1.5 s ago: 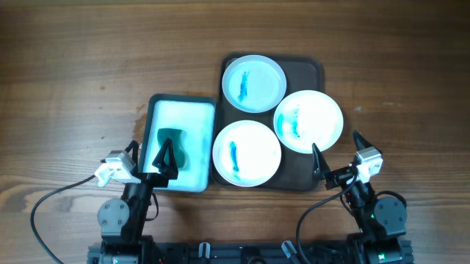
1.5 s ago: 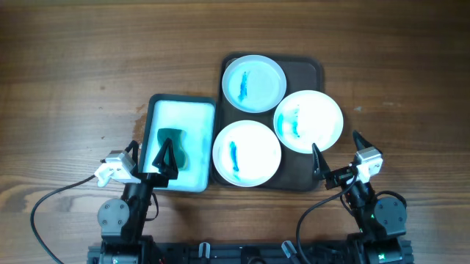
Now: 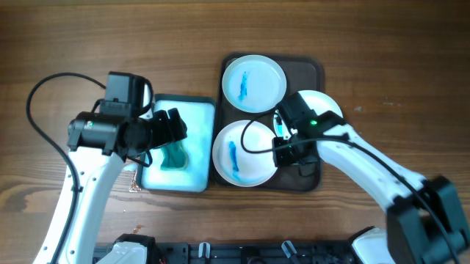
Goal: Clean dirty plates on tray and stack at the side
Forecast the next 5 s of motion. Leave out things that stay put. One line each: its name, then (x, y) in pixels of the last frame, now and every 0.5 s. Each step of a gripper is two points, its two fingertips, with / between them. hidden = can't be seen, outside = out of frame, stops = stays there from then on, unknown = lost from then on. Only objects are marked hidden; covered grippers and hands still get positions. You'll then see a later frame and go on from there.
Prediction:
white plate with blue smear: (247, 153) (251, 147) (253, 147) (255, 147) (256, 146) (259, 144) (260, 143) (260, 141) stops
cream plate with blue smear: (308, 122) (314, 118) (315, 117) (317, 116) (318, 115) (322, 112) (323, 110) stops
green and yellow sponge: (173, 150) (173, 150) (173, 152) (173, 153) (175, 161) (175, 159) (218, 137) (243, 131) (255, 146) (253, 140) (260, 143)
robot's left gripper: (151, 140)/(184, 127) (166, 148)/(185, 141) (166, 145)/(182, 139) (160, 139)/(183, 131) (176, 162)/(178, 162) (174, 159)/(176, 158) (192, 114)/(192, 114) (247, 133)/(247, 133) (277, 143)/(277, 143) (235, 138)/(235, 138) (287, 147)/(287, 147)
robot's right gripper: (275, 159)/(289, 158) (285, 152)/(285, 152) (285, 152)/(286, 152) (288, 152)/(288, 152) (288, 152)/(288, 152) (292, 148)/(294, 148) (293, 147)/(293, 147) (293, 148)/(294, 148) (294, 149)/(294, 149) stops

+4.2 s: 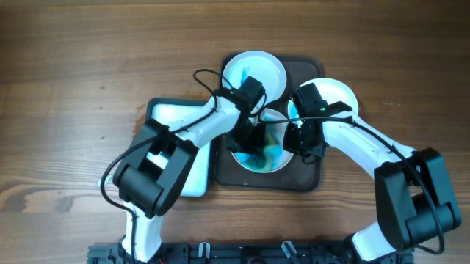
white plate with blue smear: (261, 141) (261, 138) (264, 141) (250, 133) (237, 125) (223, 117) (190, 121) (187, 123) (187, 123) (186, 120) (184, 117)
green and yellow sponge: (264, 152) (245, 132) (270, 150) (234, 150) (198, 149) (162, 148) hidden hidden hidden hidden hidden
robot's left gripper: (259, 153)/(260, 153) (252, 127)/(252, 127) (272, 150)/(272, 150) (238, 117)/(238, 117) (170, 146)/(180, 142) (101, 117)/(135, 92) (91, 120)/(125, 95) stops
robot's right gripper: (294, 150)/(294, 150) (293, 150)/(293, 150) (296, 151)/(296, 151) (294, 152)/(294, 152) (293, 147)/(294, 147) (258, 103)/(258, 103) (209, 104)/(210, 104) (203, 108)/(203, 108) (203, 108)/(203, 107) (201, 107)/(202, 107) (197, 99)/(198, 99)

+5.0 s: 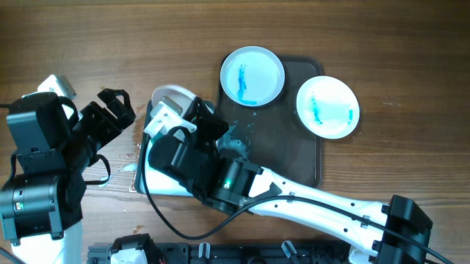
white plate with blue smear: (184, 117) (230, 113) (282, 114) (353, 126) (410, 136) stops
cream plate with blue smear: (328, 107) (328, 107) (328, 107) (328, 107) (325, 109) (306, 122) (269, 145) stops
green and yellow sponge: hidden (162, 148) (162, 148) (162, 148) (162, 148) (162, 148) (162, 148) (163, 152) (168, 154) (172, 148) (175, 130)
robot's left gripper: (91, 120)/(125, 95) (91, 120)/(125, 95) (91, 120)/(125, 95) (91, 120)/(125, 95) (91, 120)/(125, 95) (91, 120)/(125, 95) (99, 120)/(132, 95) (157, 160)/(169, 153) (163, 143)/(182, 136) (161, 136)/(184, 127) (171, 154)/(171, 154)
robot's right gripper: (197, 99)/(198, 99) (267, 97)/(267, 97) (321, 110)/(321, 111) (440, 159)/(441, 159) (345, 108)/(370, 121) (340, 126)/(340, 126) (297, 143)/(307, 142) (303, 127)/(315, 125) (303, 126)/(315, 125) (310, 130)/(323, 130) (305, 138)/(317, 140)

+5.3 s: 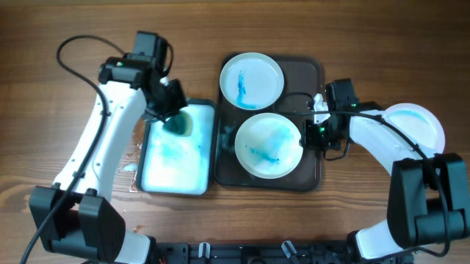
cream plate with blue smear: (269, 145) (275, 138) (277, 138) (279, 138) (276, 135) (277, 140) (277, 140) (273, 134) (241, 120) (192, 114) (194, 116)
green and yellow sponge: (177, 121) (254, 132) (286, 144) (292, 147) (259, 134) (290, 144) (229, 139) (182, 138) (178, 145) stops
robot's left gripper: (175, 112)/(175, 112) (275, 125)/(276, 125) (254, 135)/(254, 135) (302, 142)/(302, 142) (254, 131)/(254, 131) (302, 145)/(303, 145) (234, 116)/(234, 116) (172, 141)/(177, 140) (133, 122)/(166, 103) (95, 131)/(126, 105) (96, 130)/(127, 103)
robot's right gripper: (301, 143)/(303, 143) (306, 144)/(307, 144) (307, 145)/(308, 145) (310, 146)/(310, 146) (307, 146)/(308, 146) (310, 147)/(310, 147) (307, 146)/(307, 146) (315, 142)/(315, 142) (273, 98)/(273, 97) (208, 102)/(208, 101) (209, 103)/(209, 103)

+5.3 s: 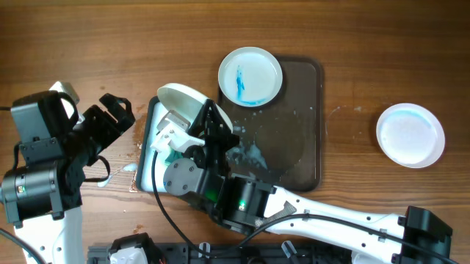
cream plate with blue smear: (195, 117) (192, 122) (201, 105) (268, 93) (357, 120) (412, 135) stops
pale blue plate with blue smear: (250, 76) (250, 76) (250, 76) hidden hidden (250, 76) (250, 89) (270, 123) (275, 134) (275, 138) (275, 139)
robot's left gripper: (96, 130)/(127, 103) (96, 130)/(127, 103) (96, 130)/(127, 103) (96, 130)/(128, 103) (96, 130)/(127, 103) (97, 130)/(127, 103) (97, 130)/(128, 103) (97, 130)/(128, 103) (118, 140)/(148, 117) (174, 164)/(186, 160) (162, 141)/(185, 134)
robot's right gripper: (209, 101)/(209, 101) (206, 102)/(206, 102) (218, 94)/(218, 94) (356, 82)/(357, 82) (417, 143)/(425, 157) (301, 66)/(319, 63) (277, 81)/(277, 81) (313, 115)/(314, 115) (305, 121)/(315, 123) (310, 120)/(322, 120) (310, 121)/(322, 121)

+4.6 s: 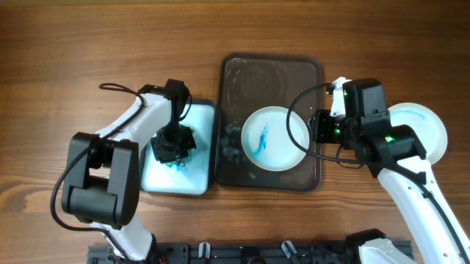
green and yellow sponge: (175, 152) (172, 150) (170, 147) (173, 144) (181, 115) (206, 103) (267, 142) (264, 125) (280, 141) (273, 126) (278, 150)
robot's left gripper: (181, 163)/(182, 162) (159, 135)/(188, 126) (159, 135)/(187, 127) (169, 153)/(173, 151) (170, 114)/(170, 114) (203, 109)/(203, 109) (266, 141)/(266, 141) (269, 126)/(269, 126) (260, 148)/(260, 148) (274, 132)/(275, 132) (256, 152)/(256, 152)
robot's right gripper: (310, 120)/(321, 120) (310, 121)/(322, 121) (311, 123)/(322, 124) (312, 124)/(324, 125) (302, 132)/(316, 133) (300, 139)/(300, 139) (300, 140)/(300, 140) (299, 142)/(299, 142) stops

